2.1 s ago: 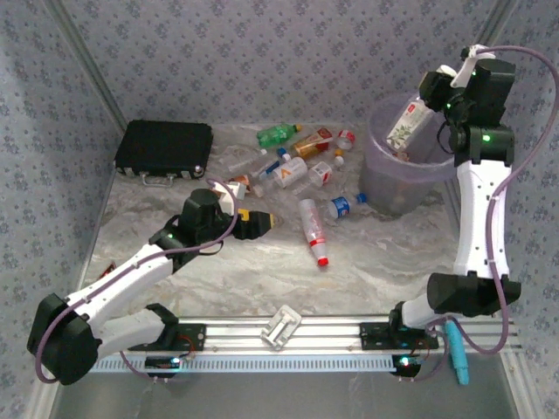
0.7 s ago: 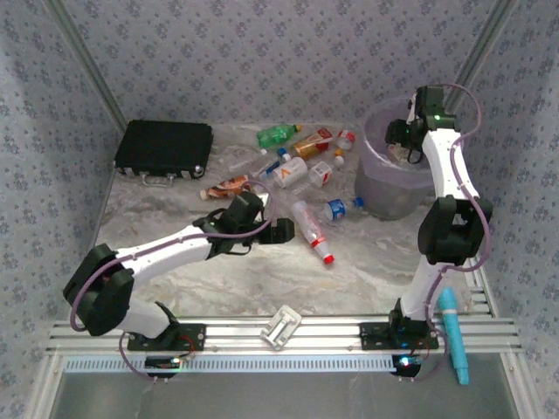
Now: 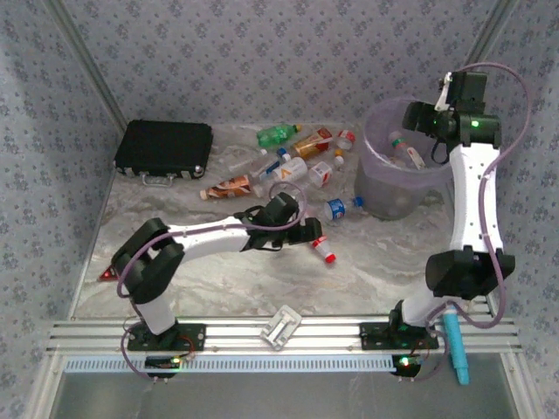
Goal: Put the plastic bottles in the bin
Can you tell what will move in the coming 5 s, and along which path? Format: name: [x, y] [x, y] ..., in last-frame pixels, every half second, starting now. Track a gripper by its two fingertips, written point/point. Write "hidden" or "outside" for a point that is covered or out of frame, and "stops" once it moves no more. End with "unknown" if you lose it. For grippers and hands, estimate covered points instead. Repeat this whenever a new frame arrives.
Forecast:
red-capped bottle with red and white label: [312, 231] [312, 231] [310, 231] [300, 219] [271, 208] [264, 206] [267, 205] [281, 187] [350, 132] [421, 106] [407, 129]
robot's left gripper: [292, 238]/[317, 232] [306, 248]/[330, 239] [309, 245]/[324, 240] [299, 230]/[309, 228] [264, 221]/[274, 221] [265, 220]/[271, 221] [267, 220]/[273, 221] [261, 218]/[276, 220] [257, 219]/[273, 222] [255, 222]/[272, 224] [252, 223]/[270, 225]
robot's right gripper: [413, 117]/[444, 126] [410, 123]/[441, 131] [400, 122]/[429, 131] [353, 159]/[376, 159] [298, 185]/[317, 187] [261, 187]/[276, 188] [257, 189]/[267, 190] [263, 176]/[272, 177] [352, 108]/[366, 109] [422, 88]/[439, 94] [406, 117]/[421, 122]

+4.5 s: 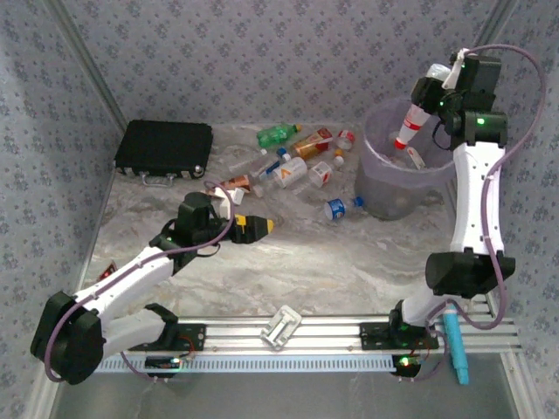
red-capped bottle with red and white label: [421, 106] [407, 129] [398, 145] [394, 150] [390, 154] stops
blue-capped bottle with blue label: [336, 209] [336, 209] [336, 209] [335, 210] [334, 210] [334, 210] [334, 210] [334, 210] [322, 209] [298, 207] [279, 201]
robot's left gripper: [255, 222]/[272, 224] [252, 223]/[270, 225] [252, 226]/[270, 227] [252, 227]/[270, 228] [253, 223]/[275, 226] [276, 207]/[300, 218] [307, 201]/[328, 216] [314, 209]/[329, 222] [309, 216]/[321, 226] [279, 213]/[293, 220] [270, 215]/[282, 217]
robot's right gripper: [422, 88]/[439, 94] [406, 117]/[421, 122] [388, 144]/[403, 148] [380, 146]/[402, 152] [393, 131]/[420, 138] [386, 143]/[414, 151] [378, 167]/[404, 173] [377, 174]/[402, 181] [378, 178]/[403, 185] [325, 194]/[345, 193] [283, 191]/[303, 195]

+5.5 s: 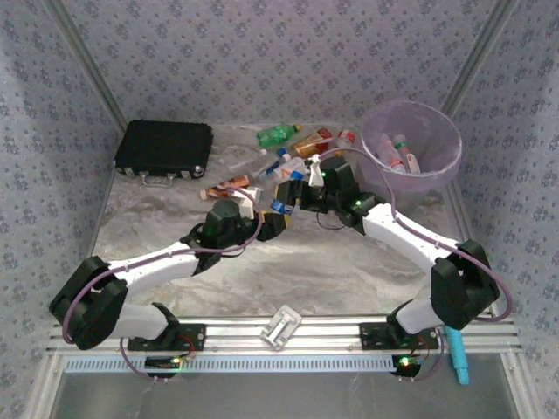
blue-capped bottle with blue label: [285, 199] [290, 182] [345, 166] [399, 150] [420, 150] [419, 159] [418, 166] [418, 166] hidden hidden hidden
robot's left gripper: [275, 216]/[287, 217] [272, 212]/[292, 216] [250, 211]/[273, 211] [238, 219]/[261, 214] [232, 222]/[255, 216] [226, 225]/[248, 217] [226, 228]/[250, 219] [213, 216]/[233, 198] [206, 214]/[217, 188] [213, 202]/[219, 178] [217, 198]/[219, 185]
robot's right gripper: [276, 193]/[289, 196] [282, 178]/[295, 179] [360, 115]/[378, 116] [420, 114]/[440, 115] [418, 141]/[436, 140] [407, 164]/[423, 162] [405, 140]/[433, 139] [390, 140]/[420, 142] [358, 169]/[384, 170] [358, 177]/[383, 178] [360, 178]/[387, 178]

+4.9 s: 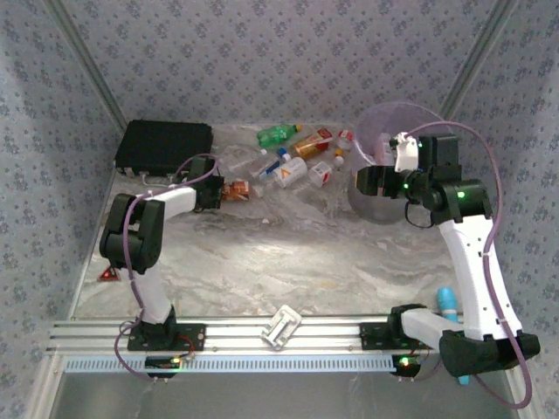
brown coffee bottle: [227, 190] [224, 188] [231, 192] [246, 200] [259, 187] [282, 160] [341, 132] [410, 126] [410, 150] [405, 157] [405, 157]
robot's left gripper: [217, 199]/[219, 184] [214, 192]/[216, 181] [214, 187]/[218, 179] [237, 192]/[241, 187] [242, 189]/[245, 185] [237, 193]/[248, 181] [227, 200]/[243, 186] [226, 203]/[244, 191] [224, 206]/[243, 193] [226, 207]/[247, 195] [233, 192]/[257, 187]
robot's right gripper: [360, 178]/[386, 178] [361, 178]/[386, 178] [320, 186]/[342, 180] [270, 192]/[288, 189] [247, 211]/[261, 209] [252, 204]/[263, 203] [347, 129]/[363, 131] [406, 143]/[423, 148] [399, 158]/[421, 164] [400, 152]/[424, 158] [399, 144]/[427, 151]

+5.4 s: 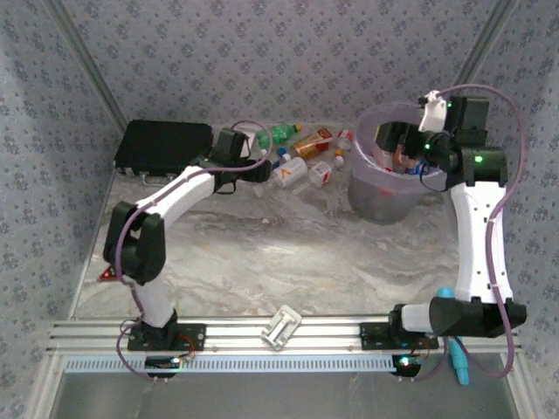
unlabelled clear bottle with white cap: [244, 161] [243, 161] [243, 161] [242, 161] [240, 161] [246, 158] [263, 157] [281, 161] [286, 166] [256, 200] [220, 223]
clear bottle with white and orange label: [283, 175] [283, 175] [283, 175] [288, 178] [295, 182] [292, 182] stops
robot's left gripper: [240, 166]/[265, 169] [228, 154]/[252, 157] [227, 163]/[247, 163] [231, 177]/[248, 177] [233, 176]/[246, 176] [231, 172]/[245, 173] [250, 176]/[263, 177] [274, 181]/[285, 184] [277, 182]/[289, 185] [268, 179]/[288, 185] [215, 201]/[241, 196]
robot's right gripper: [381, 134]/[407, 140] [365, 164]/[388, 169] [365, 169]/[388, 173] [366, 168]/[389, 173] [366, 168]/[389, 173] [366, 168]/[389, 173] [314, 154]/[335, 155] [285, 148]/[306, 151] [288, 146]/[300, 149] [312, 113]/[324, 115] [330, 153]/[345, 153]

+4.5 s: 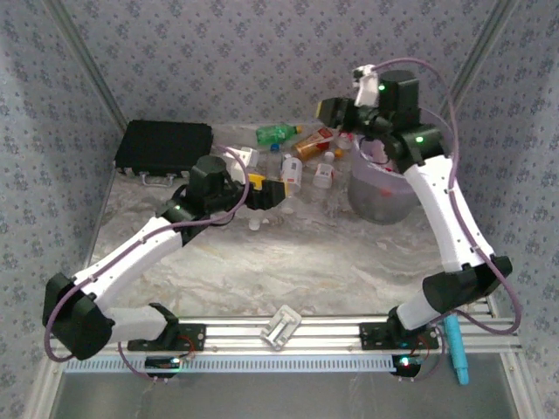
unlabelled clear bottle with white cap: [254, 203] [217, 225] [181, 247] [190, 254] [197, 260] [197, 259] [198, 250] [201, 240] [204, 225] [205, 216] hidden
robot's left gripper: [266, 180]/[287, 186] [204, 205]/[232, 198] [169, 247]/[185, 222] [178, 250]/[196, 225] [181, 260]/[208, 239] [175, 278]/[202, 258] [176, 264]/[199, 242] [191, 247]/[211, 229] [201, 224]/[215, 214] [200, 242]/[222, 225] [199, 240]/[220, 224]
robot's right gripper: [319, 109]/[331, 111] [330, 156]/[346, 156] [331, 165]/[349, 164] [331, 167]/[349, 167] [332, 167]/[350, 167] [334, 167]/[352, 166] [334, 169]/[352, 168] [336, 171]/[354, 171] stops

